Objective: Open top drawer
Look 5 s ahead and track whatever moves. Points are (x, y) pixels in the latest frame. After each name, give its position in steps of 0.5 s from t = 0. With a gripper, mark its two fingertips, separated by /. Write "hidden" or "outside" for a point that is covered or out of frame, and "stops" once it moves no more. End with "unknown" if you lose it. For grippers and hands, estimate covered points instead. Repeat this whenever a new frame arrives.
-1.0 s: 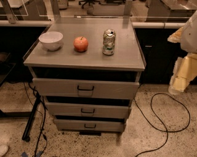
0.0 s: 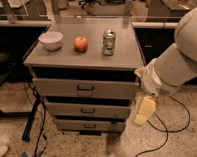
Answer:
robot gripper with yellow fingers: (138, 124)/(135, 72) (127, 124)/(126, 76) (116, 125)/(117, 79) (106, 124)/(110, 82) (99, 121)/(106, 82) (95, 116)/(104, 79) (94, 114)/(104, 78) (96, 114)/(106, 80) (98, 110)/(107, 78) (96, 107)/(106, 76) (95, 109)/(105, 78)

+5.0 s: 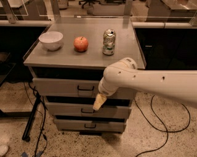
gray drawer with black handle: (86, 85) (86, 86) (85, 89) (85, 89) (85, 89) (85, 89) (85, 91) (84, 94) (83, 98) (83, 101) (82, 104)
robot gripper with yellow fingers: (95, 109)/(105, 78) (97, 114)/(105, 82) (103, 122)/(110, 86) (102, 121)/(109, 86) (102, 119)/(109, 85) (102, 119)/(109, 86) (103, 122)/(110, 88) (106, 126)/(112, 91) (110, 136)/(115, 96) (113, 138)/(118, 100) (120, 146)/(123, 106)

